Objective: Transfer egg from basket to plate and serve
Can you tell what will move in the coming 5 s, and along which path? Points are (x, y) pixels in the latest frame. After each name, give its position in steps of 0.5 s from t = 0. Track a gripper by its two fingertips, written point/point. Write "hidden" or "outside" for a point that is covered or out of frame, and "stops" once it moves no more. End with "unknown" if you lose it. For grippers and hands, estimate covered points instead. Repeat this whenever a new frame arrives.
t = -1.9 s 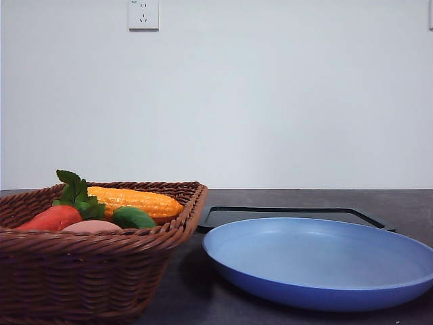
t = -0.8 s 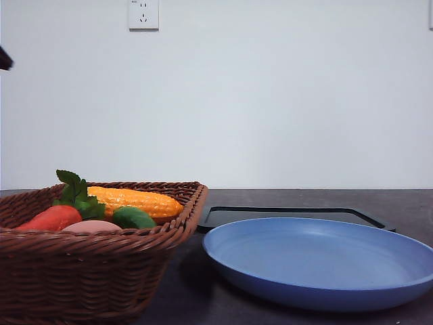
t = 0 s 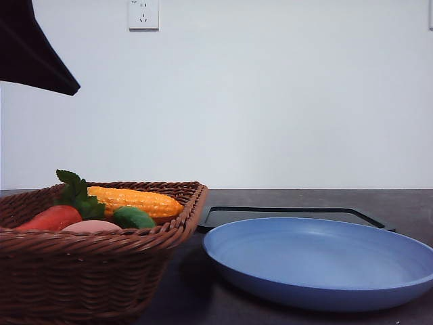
pinkish brown egg: (93, 242) (93, 242) (93, 242) (93, 242) (93, 242) (90, 243) (86, 244) (75, 232) (136, 100) (245, 40) (281, 109)
blue plate: (321, 263) (321, 263) (321, 263) (326, 254) (364, 212) (384, 169) (389, 152) (382, 143) (364, 145) (338, 156) (329, 159)
robot's left gripper: (77, 90)/(80, 85) (76, 94)/(94, 64) (75, 96)/(93, 66) (76, 101)/(98, 62) (74, 152)/(105, 127) (87, 231)/(116, 229) (95, 272)/(123, 277) (101, 274)/(111, 276) (141, 132)/(150, 129) (283, 14)/(297, 1) (316, 139)/(333, 134)
robot's right gripper: outside (425, 194)/outside (395, 248)/(405, 254) (399, 254)/(399, 254) outside outside outside outside outside (423, 147)/(423, 147) (417, 144)/(417, 144)

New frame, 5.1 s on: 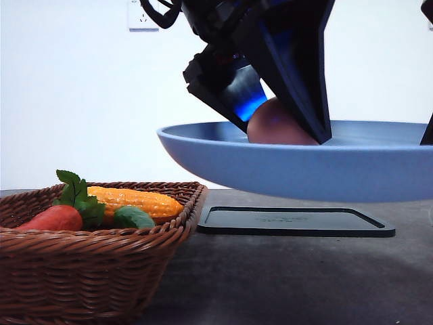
pinkish brown egg: (284, 128) (304, 134) (324, 145) (315, 161) (296, 184) (300, 207) stops
blue plate: (328, 159) (330, 165) (320, 167) (300, 168) (289, 186) (292, 208) stops
robot's left gripper: (313, 146)/(336, 139) (300, 146)/(351, 129) (219, 6)/outside outside outside outside outside outside (55, 78)/(55, 78) (51, 114)/(51, 114) (52, 112)/(52, 112)
robot's right gripper: (417, 144)/(417, 144) (417, 144)/(417, 144) (393, 173)/(393, 173) (361, 158)/(361, 158) (338, 190)/(338, 190) (342, 211)/(348, 215) (343, 200)/(359, 211) (369, 120)/(369, 120) (342, 95)/(342, 95) (339, 109)/(339, 109) (336, 106)/(336, 106)

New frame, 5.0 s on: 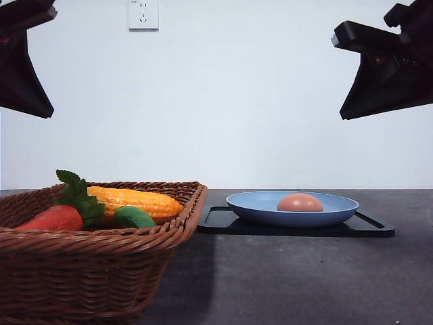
robot's left gripper: (52, 112)/(52, 112) outside outside outside outside stops
robot's right gripper: (336, 106)/(336, 106) (336, 105)/(336, 105) (336, 105)/(336, 105) (336, 105)/(336, 105) (336, 105)/(336, 105) (336, 106)/(336, 106) outside outside outside stops

